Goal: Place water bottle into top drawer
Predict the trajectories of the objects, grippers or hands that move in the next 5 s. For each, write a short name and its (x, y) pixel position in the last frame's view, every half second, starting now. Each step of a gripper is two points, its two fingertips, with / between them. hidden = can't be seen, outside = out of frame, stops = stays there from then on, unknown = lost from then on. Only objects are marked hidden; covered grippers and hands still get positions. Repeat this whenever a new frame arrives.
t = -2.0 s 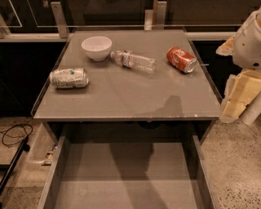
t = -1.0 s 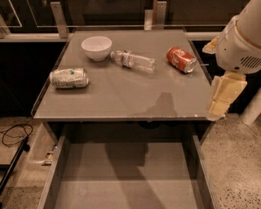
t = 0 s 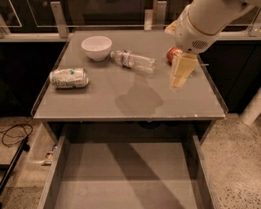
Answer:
robot gripper: (174, 89)/(166, 31) (166, 82)/(160, 27) (163, 81)/(159, 27) (158, 78)/(159, 27) (153, 73)/(158, 30) (148, 67)/(158, 32) (139, 66)/(150, 33) (135, 71)/(145, 37) (134, 73)/(142, 41) (134, 75)/(141, 44) (134, 75)/(140, 49)

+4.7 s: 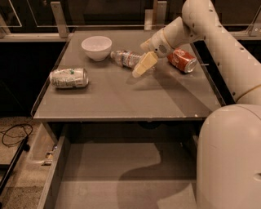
clear plastic water bottle: (134, 61) (134, 61) (132, 62) (131, 62) (130, 62) (132, 62) (134, 62) (138, 65) (145, 72) (154, 86) (166, 117)
robot gripper: (135, 76)/(141, 46) (134, 75)/(139, 51) (133, 73)/(137, 54) (133, 70)/(137, 56) (133, 69)/(137, 56) (136, 69)/(139, 55) (139, 69)/(142, 55) (144, 73)/(146, 57) (153, 84)/(155, 64) (161, 100)/(163, 77) (170, 131)/(175, 108)

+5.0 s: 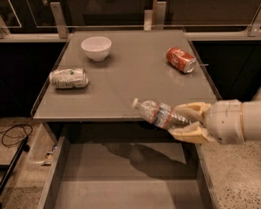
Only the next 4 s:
clear plastic water bottle: (166, 117) (170, 134) (160, 146) (145, 155) (135, 158) (131, 159) (130, 160) (130, 161) (129, 162)
robot gripper: (170, 131)/(175, 108) (174, 149)/(179, 125) (165, 160)/(169, 137) (150, 167)/(153, 147) (140, 169)/(144, 150) (136, 170)/(139, 152) (134, 171)/(138, 152) (134, 172)/(137, 153) (133, 173)/(137, 153)

